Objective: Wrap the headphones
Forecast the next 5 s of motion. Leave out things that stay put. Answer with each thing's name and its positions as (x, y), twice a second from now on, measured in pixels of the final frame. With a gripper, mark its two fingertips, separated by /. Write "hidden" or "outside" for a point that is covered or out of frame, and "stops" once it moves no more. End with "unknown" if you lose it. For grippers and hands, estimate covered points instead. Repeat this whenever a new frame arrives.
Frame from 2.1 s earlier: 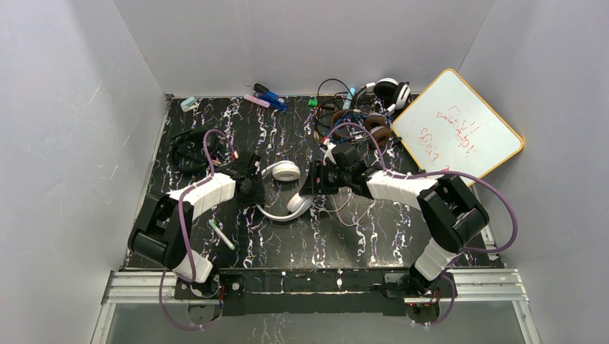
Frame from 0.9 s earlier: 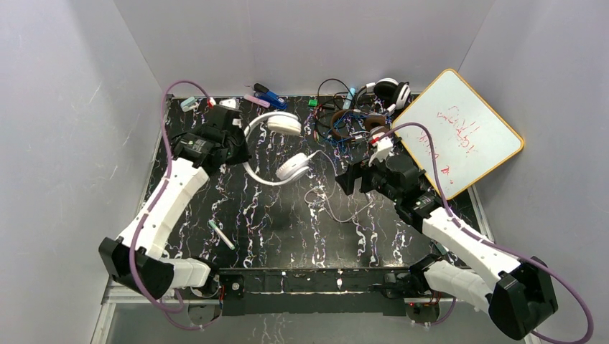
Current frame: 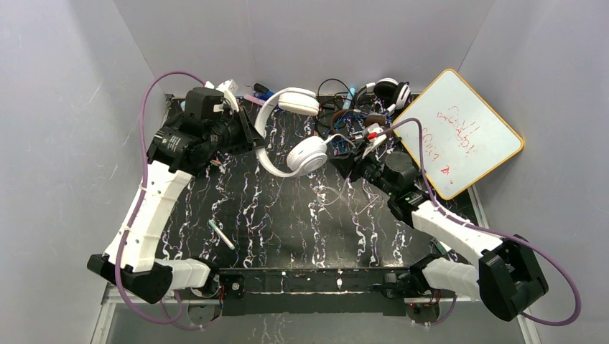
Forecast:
white headphones with cable: (293, 133) (302, 148) (295, 163) (300, 173) (300, 176) (283, 158) (273, 140) (287, 149) (294, 163) (299, 170) (297, 172)
robot's left gripper: (266, 143)/(267, 142) (279, 156)/(280, 156) (270, 160)/(270, 160) (269, 165)/(270, 165) (280, 167)/(281, 167) (257, 150)/(258, 151) (232, 137)/(233, 136) (257, 150)/(258, 150) (267, 154)/(268, 154) (275, 158)/(276, 158) (273, 162)/(274, 162)
robot's right gripper: (330, 159)/(336, 155) (339, 152)/(339, 152) (340, 137)/(341, 136) (328, 147)/(329, 145) (320, 148)/(322, 145) (332, 151)/(336, 147) (336, 187)/(339, 185) (328, 156)/(347, 140) (315, 142)/(331, 127) (313, 148)/(318, 138) (312, 157)/(316, 149)

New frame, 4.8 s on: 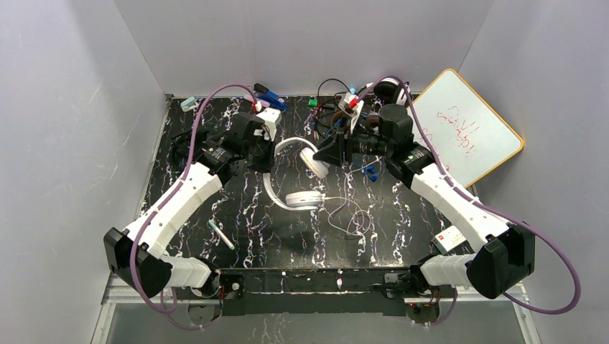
white headphones with cable: (298, 174) (296, 169) (294, 164) (300, 164) (301, 162) (304, 159) (299, 157) (294, 155) (293, 140) (312, 142) (321, 139)
robot's left gripper: (273, 162)/(274, 162) (276, 160)/(277, 160) (272, 154)/(273, 154) (277, 157)/(278, 157) (279, 156)/(280, 156) (276, 155)/(277, 155) (271, 162)/(272, 162) (262, 158)/(263, 158) (259, 141)/(260, 141) (286, 143)/(287, 143) (295, 144)/(296, 144)
robot's right gripper: (312, 157)/(317, 148) (307, 162)/(311, 152) (308, 159)/(324, 143) (282, 162)/(307, 150) (283, 155)/(310, 147) (334, 137)/(360, 136) (331, 154)/(356, 144) (344, 186)/(366, 178) (349, 186)/(363, 183) (347, 170)/(347, 170) (339, 154)/(342, 152)

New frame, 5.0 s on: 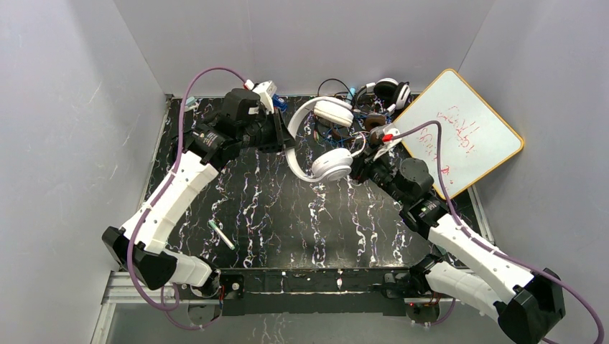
white headphones with cable: (322, 139) (326, 127) (338, 132) (329, 104) (300, 89) (293, 126) (293, 135) (293, 151) (305, 170) (319, 186) (324, 195)
robot's left gripper: (296, 143)/(296, 143) (303, 136)/(304, 136) (320, 144)/(320, 143) (312, 120)/(312, 120) (270, 105)/(270, 105) (258, 124)/(259, 124) (262, 132)/(263, 133) (260, 143)/(261, 143) (271, 158)/(272, 158) (301, 166)/(302, 167) (305, 182)/(306, 182)
robot's right gripper: (338, 155)/(342, 152) (338, 155)/(341, 153) (319, 149)/(319, 149) (312, 174)/(313, 172) (303, 188)/(304, 188) (294, 174)/(294, 173) (309, 177)/(311, 176) (341, 149)/(342, 148) (312, 144)/(313, 143) (303, 144)/(304, 143) (313, 131)/(314, 129)

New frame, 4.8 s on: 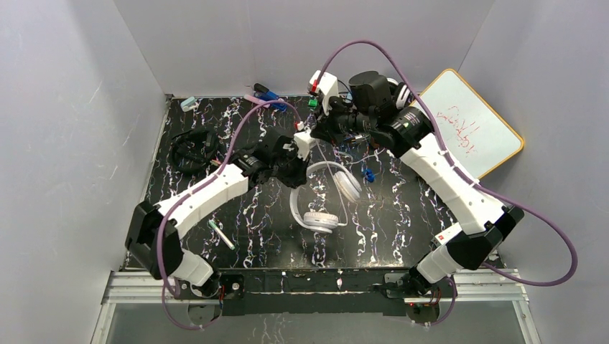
white headphones with cable: (324, 197) (324, 190) (322, 170) (320, 150) (321, 148) (323, 153) (321, 161) (316, 160) (316, 133) (308, 116) (300, 120)
robot's left gripper: (306, 181)/(307, 181) (304, 173)/(305, 173) (294, 146)/(295, 147) (289, 138)/(290, 138) (293, 142)/(294, 143) (296, 145)/(297, 145) (294, 161)/(295, 161) (289, 156)/(290, 157) (278, 130)/(279, 130) (269, 111)/(270, 110) (277, 120)/(278, 120)
robot's right gripper: (311, 134)/(311, 133) (329, 144)/(332, 141) (335, 148)/(341, 143) (321, 164)/(333, 146) (307, 165)/(312, 146) (298, 142)/(298, 142) (343, 91)/(343, 91) (350, 115)/(350, 115) (346, 147)/(346, 147) (326, 186)/(326, 186) (310, 201)/(310, 199)

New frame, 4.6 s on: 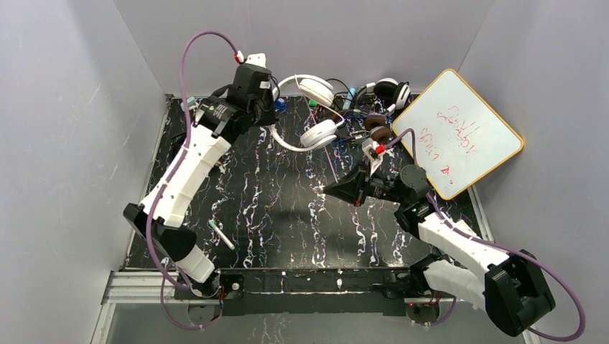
white headphones with cable: (304, 113) (299, 123) (293, 133) (288, 145) (288, 160) (303, 180) (305, 185) (304, 181) (304, 169) (305, 156) (305, 144)
robot's left gripper: (271, 113)/(272, 112) (277, 122)/(278, 121) (264, 131)/(265, 131) (253, 143)/(254, 143) (261, 152)/(262, 153) (283, 171)/(284, 171) (282, 174)/(282, 174) (280, 170)/(281, 170) (276, 163)/(277, 164) (275, 150)/(276, 150) (271, 142)/(272, 142)
robot's right gripper: (324, 190)/(324, 190) (307, 201)/(307, 199) (297, 181)/(297, 177) (283, 163)/(284, 162) (297, 143)/(297, 143) (310, 151)/(310, 151) (321, 150)/(323, 147) (328, 156)/(334, 149) (334, 158)/(344, 148) (333, 156)/(337, 153) (338, 155)/(338, 155)

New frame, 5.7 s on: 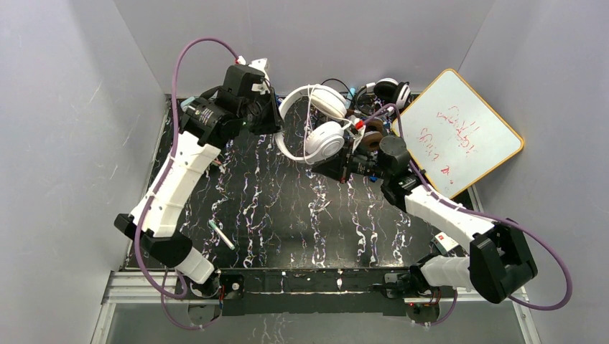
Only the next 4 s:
white headphones with cable: (312, 124) (307, 100) (306, 93) (301, 109) (297, 124) (293, 140) (298, 163) (300, 170) (301, 175)
robot's left gripper: (282, 124)/(283, 123) (277, 108)/(278, 107) (275, 101)/(276, 101) (268, 99)/(269, 99) (265, 112)/(266, 112) (265, 140)/(266, 140) (274, 164)/(275, 164) (278, 171)/(279, 171) (278, 177)/(279, 177)
robot's right gripper: (312, 168)/(312, 168) (304, 163)/(305, 162) (298, 178)/(299, 176) (297, 195)/(298, 194) (291, 205)/(291, 204) (281, 171)/(281, 171) (284, 157)/(286, 156) (288, 152)/(296, 151) (289, 155)/(301, 152)

